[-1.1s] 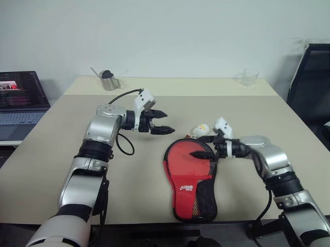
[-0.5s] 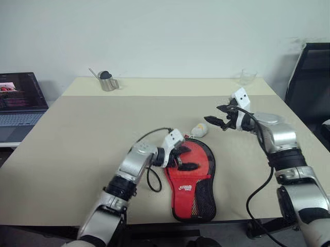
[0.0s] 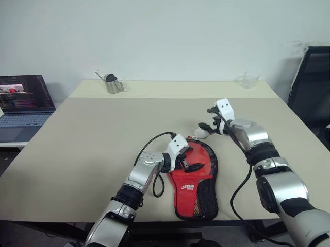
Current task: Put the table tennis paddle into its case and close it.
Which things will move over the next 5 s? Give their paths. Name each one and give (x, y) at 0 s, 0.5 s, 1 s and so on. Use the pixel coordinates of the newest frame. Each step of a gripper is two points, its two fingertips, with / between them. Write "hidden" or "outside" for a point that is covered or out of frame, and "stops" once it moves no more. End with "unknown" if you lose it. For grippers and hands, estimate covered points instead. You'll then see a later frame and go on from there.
white plush duck zipper charm: (202, 132) (201, 132) (200, 131) (208, 126) (219, 128) (229, 141) (229, 159) (231, 181) (231, 196) (232, 206) (234, 219)
left gripper: (204, 165)/(193, 149) (204, 162)/(192, 147) (202, 159)/(190, 144) (202, 157)/(189, 144) (202, 157)/(189, 144) (202, 158)/(189, 144) (205, 160)/(194, 145) (206, 162)/(195, 146) stops
right gripper: (198, 124)/(209, 111) (195, 133)/(201, 119) (194, 133)/(199, 126) (202, 128)/(206, 123) (213, 131)/(217, 126) (224, 143)/(227, 139) (224, 164)/(227, 158) (228, 188)/(229, 179) (231, 205)/(232, 194) (232, 216)/(233, 202) (236, 230)/(235, 214)

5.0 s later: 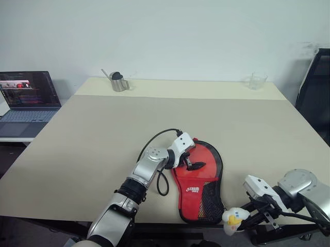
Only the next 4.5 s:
white plush duck zipper charm: (234, 219) (238, 229) (232, 233) (219, 235) (215, 236) (213, 232) (214, 228) (215, 229) stops
left gripper: (206, 164)/(195, 147) (205, 164)/(195, 147) (205, 164)/(195, 147) (204, 164)/(194, 147) (199, 164)/(189, 147) (173, 161)/(162, 144) (141, 161)/(130, 145) (131, 164)/(119, 148) (120, 168)/(108, 151) (113, 169)/(101, 152)
right gripper: (236, 230)/(235, 214) (240, 240)/(239, 222) (237, 234)/(240, 229) (229, 220)/(240, 236) (221, 195)/(236, 220) (217, 161)/(223, 181) (215, 132)/(215, 149) (220, 132)/(220, 148) (225, 131)/(225, 148) (229, 130)/(229, 147)

